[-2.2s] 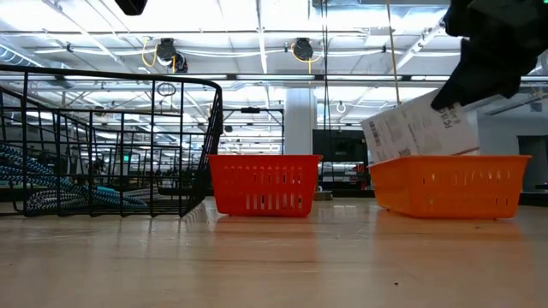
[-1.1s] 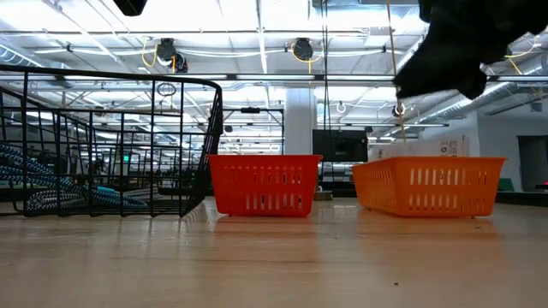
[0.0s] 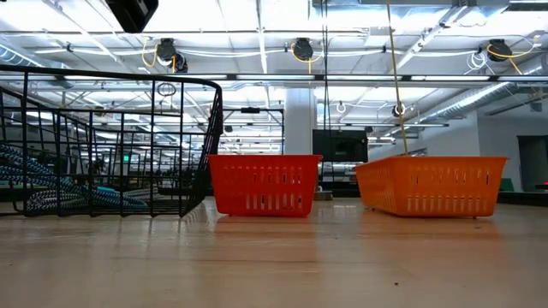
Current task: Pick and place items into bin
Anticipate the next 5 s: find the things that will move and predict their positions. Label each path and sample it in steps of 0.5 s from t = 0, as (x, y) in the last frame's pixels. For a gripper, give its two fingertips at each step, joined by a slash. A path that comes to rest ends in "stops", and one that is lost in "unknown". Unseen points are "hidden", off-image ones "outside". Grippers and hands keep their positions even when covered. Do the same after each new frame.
white and green Acer box: hidden hidden hidden hidden (546, 257) (530, 248) (503, 240) (489, 240) (484, 244) (504, 253) (488, 264)
left gripper: outside outside outside outside outside outside outside outside (159, 74)/(155, 82) (215, 88)/(208, 99) (235, 94)/(228, 105)
right gripper: outside outside outside outside outside outside outside outside (494, 195)/(501, 201) (524, 156)/(531, 164) outside

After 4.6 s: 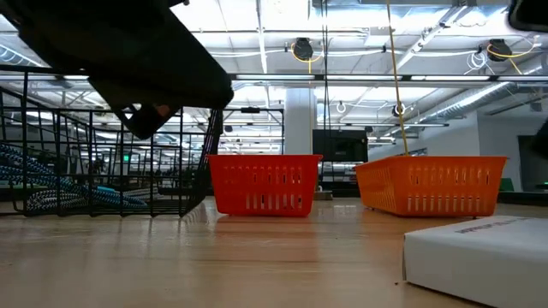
white and green Acer box: (509, 256) (471, 262) (407, 255) (380, 233) (385, 229) (385, 229) (360, 228) (325, 208) (314, 175) (389, 221) (396, 222)
left gripper: (230, 92)/(223, 104) (234, 94)/(227, 105) (232, 94)/(225, 105) (124, 169)/(116, 175) (178, 183)/(171, 189) (246, 218)/(239, 225) (251, 225)/(244, 232) (246, 223)/(238, 230) (250, 210)/(242, 218) (283, 204)/(273, 216) (294, 175)/(285, 191)
right gripper: (533, 145)/(539, 154) outside (421, 208)/(431, 217) (403, 197)/(412, 205) (413, 156)/(421, 164) (454, 210)/(462, 216) (450, 213)/(459, 221) (406, 179)/(415, 187) (322, 115)/(329, 123) (364, 180)/(371, 188) (383, 196)/(392, 205)

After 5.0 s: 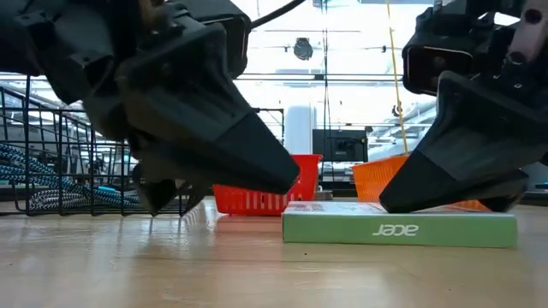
white printed flat package: (426, 180) (426, 180) (426, 180) (426, 180) (426, 180) (426, 180) (426, 180) (415, 180) (388, 182) stops
white and green Acer box: (395, 222) (418, 229) (424, 225) (420, 227) (406, 231) (386, 213) (354, 145) (377, 161) (438, 211) (438, 211) (454, 219)
orange plastic basket: (428, 187) (428, 187) (428, 187) (428, 187) (428, 187) (428, 187) (428, 187) (417, 186) (388, 186) stops
left gripper: (295, 174)/(286, 189) (282, 195)/(272, 210) (273, 217)/(264, 228) (274, 221)/(266, 232) (274, 221)/(266, 231) (270, 219)/(261, 228) (281, 195)/(271, 207) (310, 161)/(299, 178) (319, 145)/(308, 164) stops
right gripper: (383, 200)/(391, 210) (386, 135)/(394, 143) (483, 142)/(491, 150) (513, 213)/(521, 219) (528, 216)/(535, 223) (524, 183)/(530, 191) (428, 95)/(436, 106) (362, 104)/(370, 114) (366, 104)/(372, 114) (425, 193)/(431, 199) (443, 198)/(451, 206)

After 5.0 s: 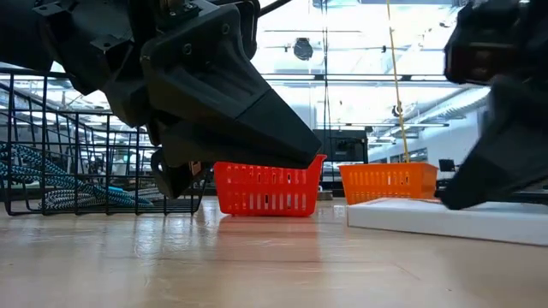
white and green Acer box: (454, 219) (467, 224) (467, 224) (463, 225) (445, 231) (422, 238) (430, 240) (445, 241) (456, 236) (464, 235) (461, 237)
left gripper: (319, 145)/(308, 164) (319, 145)/(308, 164) (332, 112)/(324, 134) (346, 135)/(338, 153) (314, 175)/(304, 190) (294, 202)/(284, 216) (294, 214)/(284, 226) (313, 217)/(302, 230) (318, 217)/(306, 231) (320, 215)/(308, 230) (323, 214)/(310, 228)
right gripper: (443, 198)/(451, 206) (447, 133)/(456, 144) (465, 165)/(472, 170) (499, 207)/(507, 212) (484, 211)/(493, 217) (447, 202)/(456, 209) (450, 200)/(460, 209) (445, 172)/(454, 181) (469, 194)/(480, 202) (497, 209)/(507, 216) (490, 214)/(500, 220)

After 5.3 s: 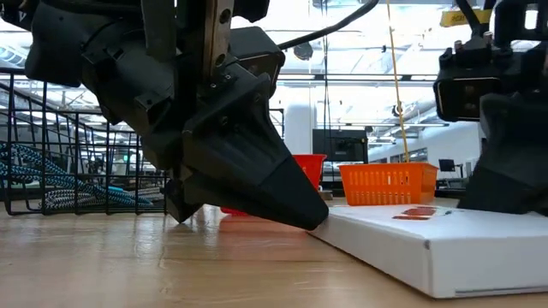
white and green Acer box: (450, 240) (441, 221) (438, 173) (427, 164) (413, 160) (434, 157) (449, 154) (443, 155) stops
left gripper: (325, 213)/(313, 227) (308, 220)/(296, 235) (317, 213)/(303, 232) (334, 204)/(321, 222) (343, 199)/(330, 217) (358, 176)/(344, 196) (376, 139)/(364, 163) (386, 121)/(373, 148) (387, 116)/(374, 144) (385, 112)/(372, 141) (386, 111)/(372, 140)
right gripper: (456, 213)/(467, 220) (435, 169)/(445, 177) (414, 99)/(424, 110) (416, 95)/(426, 105) (409, 107)/(419, 117) (405, 133)/(415, 143) (408, 141)/(418, 150) (408, 140)/(418, 148) (408, 138)/(418, 147) (409, 137)/(420, 145) (411, 131)/(420, 140)

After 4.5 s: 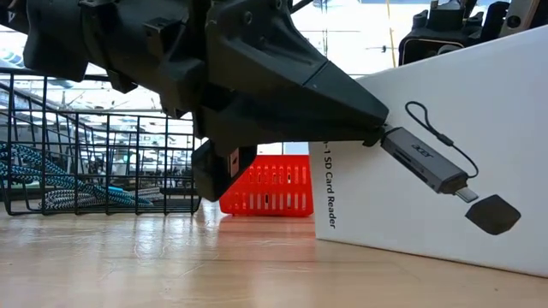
left gripper: (385, 112)/(372, 141) (386, 111)/(372, 140) (387, 109)/(372, 139) (387, 108)/(372, 139) (386, 111)/(372, 141) (385, 113)/(371, 142) (383, 119)/(369, 147) (379, 127)/(366, 153) (375, 135)/(361, 162) stops
right gripper: (409, 137)/(420, 145) (411, 131)/(420, 140) (412, 125)/(421, 134) (417, 118)/(426, 126) (439, 102)/(447, 111) (461, 87)/(469, 96) (474, 78)/(483, 87) (482, 73)/(491, 81) (490, 53)/(498, 62) outside outside

